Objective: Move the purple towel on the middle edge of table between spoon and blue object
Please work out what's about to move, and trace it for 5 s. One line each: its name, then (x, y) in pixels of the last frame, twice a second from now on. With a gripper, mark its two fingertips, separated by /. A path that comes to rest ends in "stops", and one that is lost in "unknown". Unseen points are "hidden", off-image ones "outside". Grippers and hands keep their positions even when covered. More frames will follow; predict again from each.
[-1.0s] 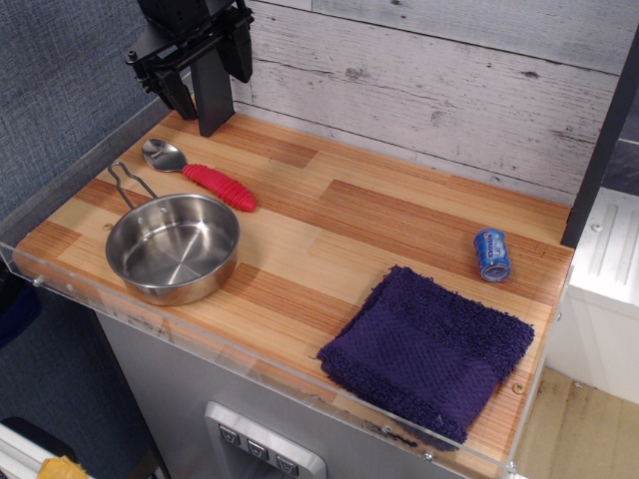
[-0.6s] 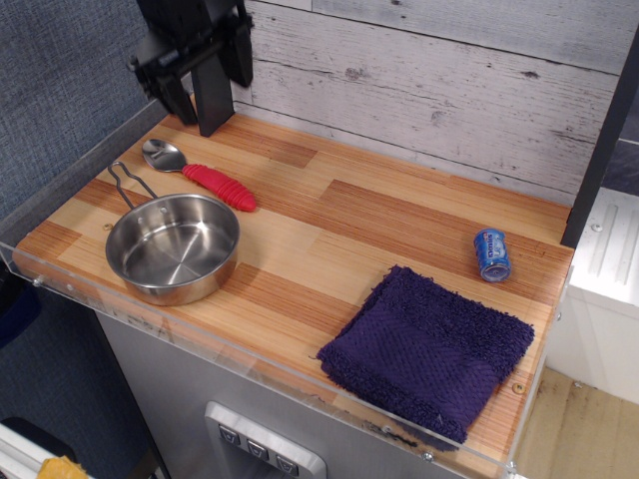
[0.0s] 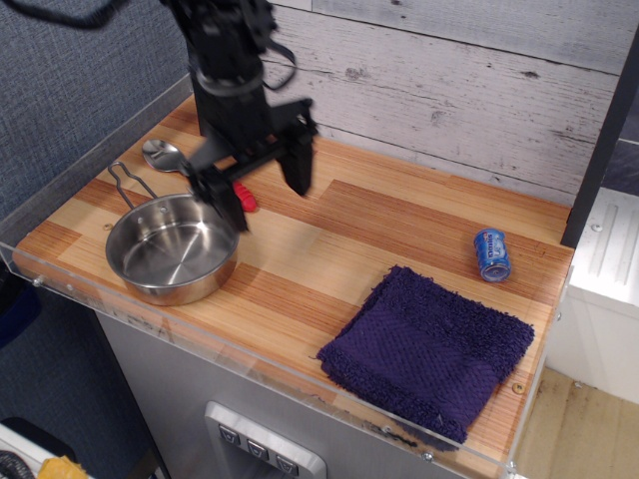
purple towel: (426, 351) (426, 351) (426, 351) (428, 353) (431, 344) (424, 323) (380, 269) (370, 210) (365, 182) stops
small blue cylindrical container: (492, 254) (492, 254) (492, 254) (492, 254) (491, 252) (491, 249) (493, 242) (483, 234) (479, 232) (485, 236) (485, 236)
black robot gripper: (243, 232)/(302, 195) (285, 293)/(354, 258) (328, 338)/(406, 305) (375, 371)/(459, 348) (387, 365)/(469, 347) (383, 344)/(460, 327) (343, 293)/(414, 275) (339, 231)/(400, 212) (340, 199)/(395, 180) (335, 198)/(390, 178) (329, 181)/(388, 158)

